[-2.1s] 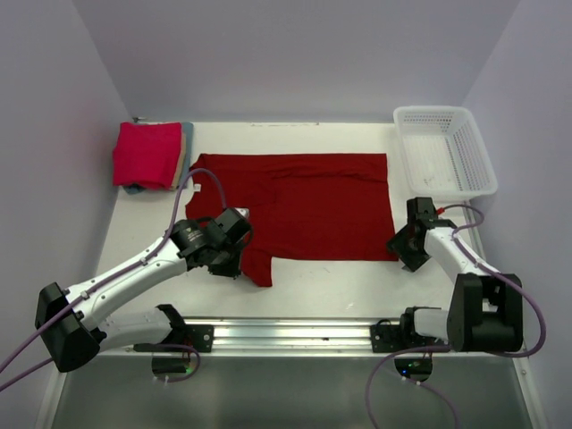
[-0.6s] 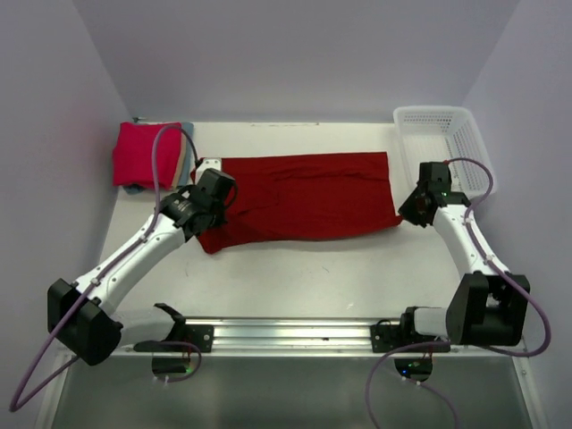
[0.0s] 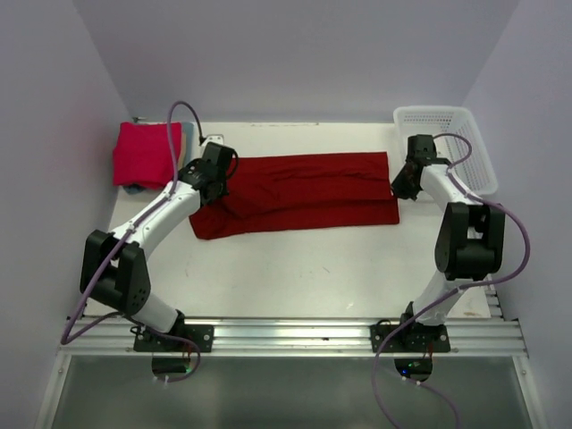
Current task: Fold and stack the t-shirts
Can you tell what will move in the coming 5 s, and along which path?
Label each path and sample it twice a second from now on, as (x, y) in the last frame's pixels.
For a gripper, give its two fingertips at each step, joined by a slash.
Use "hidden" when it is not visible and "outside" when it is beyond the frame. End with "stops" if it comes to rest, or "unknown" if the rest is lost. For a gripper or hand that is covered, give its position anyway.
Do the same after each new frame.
dark red t-shirt: (294, 194) (292, 191) (292, 191) (292, 191) (292, 191) (292, 191) (293, 191) (294, 192) (298, 196) (306, 204) (307, 202)
robot's left gripper: (212, 190)/(212, 190) (211, 183)/(211, 183) (212, 183)/(212, 183) (213, 177)/(213, 177) (214, 179)/(214, 179) (196, 174)/(225, 171) (208, 188)/(228, 181) (236, 216)/(236, 216) (237, 210)/(237, 210) (235, 188)/(235, 188) (252, 163)/(252, 163)
robot's right gripper: (397, 195)/(397, 195) (391, 184)/(391, 184) (390, 184)/(390, 184) (391, 185)/(391, 185) (392, 185)/(392, 185) (373, 167)/(394, 180) (380, 171)/(380, 171) (357, 193)/(357, 193) (362, 211)/(362, 211) (350, 246)/(350, 246) (324, 285)/(324, 285)

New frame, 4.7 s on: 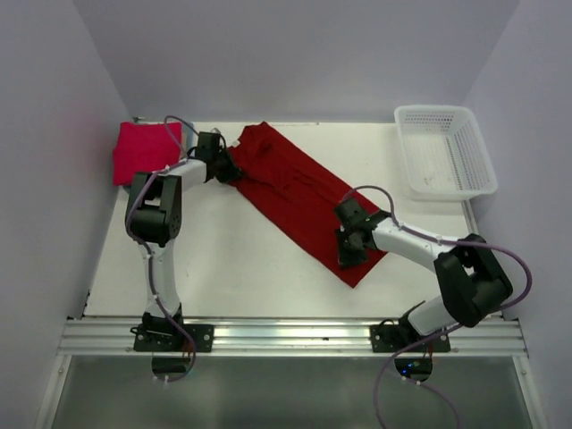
dark red t-shirt: (306, 203) (307, 201) (314, 202) (315, 202) (304, 209) (292, 230) (288, 234) stops
robot's left gripper: (241, 176)/(241, 176) (253, 163)/(253, 163) (251, 173)/(251, 173) (250, 173)/(250, 173) (244, 167)/(244, 167) (246, 161)/(246, 161) (251, 158)/(251, 158) (245, 159)/(255, 153) (235, 164)/(246, 159) (246, 176)/(254, 172) (258, 176)/(265, 172)
robot's right gripper: (342, 266)/(342, 266) (316, 287)/(316, 287) (351, 221)/(351, 221) (359, 241)/(359, 241) (336, 258)/(336, 258) (298, 298)/(298, 298) (283, 296)/(283, 296) (263, 189)/(284, 184) (299, 193)/(309, 191) (324, 184)/(329, 183) (329, 189)/(329, 189)

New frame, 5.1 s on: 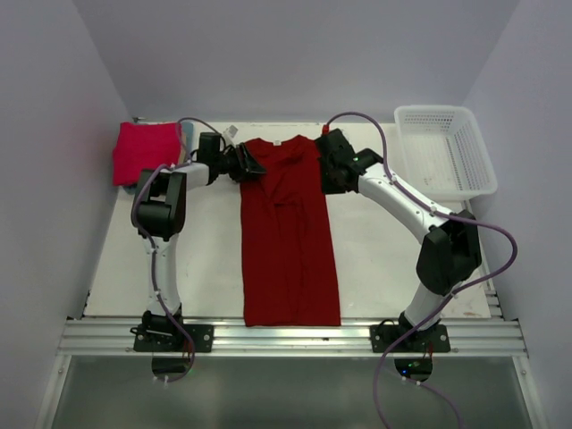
robot's left gripper: (259, 175)/(266, 171) (266, 167)/(272, 164) (279, 167)/(279, 167) (295, 177)/(295, 177) (299, 188)/(310, 184) (280, 164)/(296, 163) (253, 242)/(259, 242) (233, 295)/(256, 292) (236, 312)/(257, 306) (247, 319)/(266, 316) (248, 319)/(264, 316)
robot's right gripper: (329, 190)/(329, 190) (332, 192)/(332, 192) (337, 193)/(337, 193) (341, 192)/(341, 192) (341, 192)/(341, 192) (337, 194)/(337, 194) (337, 253)/(337, 253) (329, 282)/(341, 284) (335, 294)/(345, 297) (335, 303)/(345, 307) (336, 314)/(347, 318)

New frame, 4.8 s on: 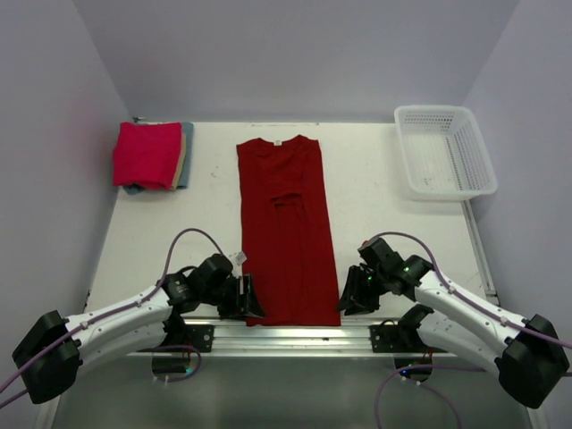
dark red t-shirt: (288, 233) (287, 234) (286, 235) (285, 237) (284, 228) (283, 219) (282, 212) (280, 206) (280, 203) stops
robot's left gripper: (248, 319)/(264, 316) (250, 319)/(266, 316) (251, 319)/(266, 316) (256, 325)/(256, 325) (258, 304)/(258, 304) (248, 288)/(248, 288) (248, 265)/(248, 265) (245, 239)/(245, 239) (230, 184)/(259, 182) (221, 163)/(249, 158) (222, 214)/(249, 211)
robot's right gripper: (336, 310)/(344, 313) (336, 316)/(346, 319) (333, 315)/(340, 317) (335, 317)/(335, 317) (330, 295)/(330, 295) (328, 272)/(328, 272) (324, 253)/(324, 253) (318, 230)/(318, 230) (298, 172)/(325, 173) (317, 176)/(346, 177) (319, 208)/(343, 210)

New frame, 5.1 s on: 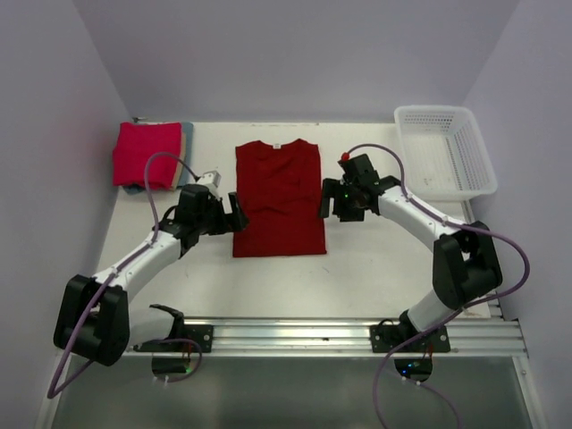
dark red t-shirt: (279, 199) (279, 200) (280, 200) (281, 205) (283, 215) (283, 219) (283, 216) (285, 208) (285, 187) (285, 179) (285, 180)
robot's left gripper: (221, 224)/(247, 221) (231, 249)/(254, 246) (241, 248)/(260, 245) (252, 261)/(252, 261) (243, 264)/(243, 264) (237, 246)/(237, 246) (240, 234)/(240, 234) (246, 203)/(246, 203) (243, 180)/(243, 180) (210, 139)/(231, 128) (231, 168)/(249, 161)
robot's right gripper: (318, 216)/(340, 219) (317, 240)/(336, 244) (316, 246)/(328, 249) (321, 250)/(321, 250) (330, 250)/(330, 250) (336, 249)/(336, 249) (329, 216)/(329, 216) (322, 191)/(322, 191) (319, 162)/(320, 162) (317, 154)/(341, 158) (326, 160)/(328, 160)

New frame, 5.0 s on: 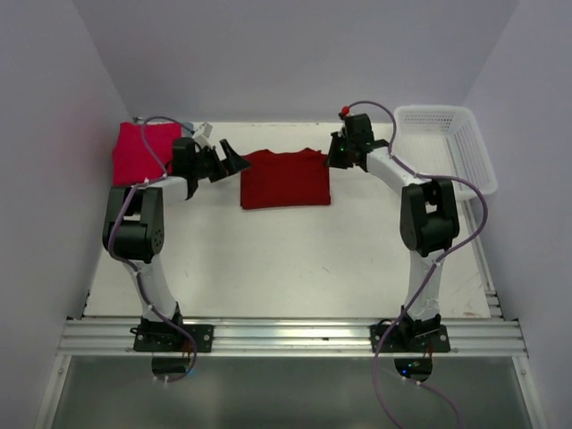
dark red t-shirt: (285, 180) (285, 179) (286, 179) (295, 198) (307, 222) (309, 227) (309, 227) (314, 225) (318, 224) (315, 226) (297, 233)
robot's left gripper: (233, 171)/(250, 164) (261, 166)/(262, 158) (268, 169)/(268, 158) (260, 201)/(267, 190) (260, 243)/(274, 237) (239, 252)/(260, 241) (258, 243)/(279, 233) (280, 231)/(301, 221) (296, 226)/(300, 224) (292, 228)/(293, 228) (270, 223)/(271, 222)
robot's right gripper: (325, 164)/(325, 164) (289, 155)/(289, 155) (288, 171)/(288, 171) (296, 190)/(296, 190) (309, 214)/(309, 214) (309, 214)/(309, 214) (310, 215)/(310, 215) (310, 215)/(310, 215) (309, 215)/(309, 215) (309, 215)/(309, 215) (305, 216)/(318, 216)

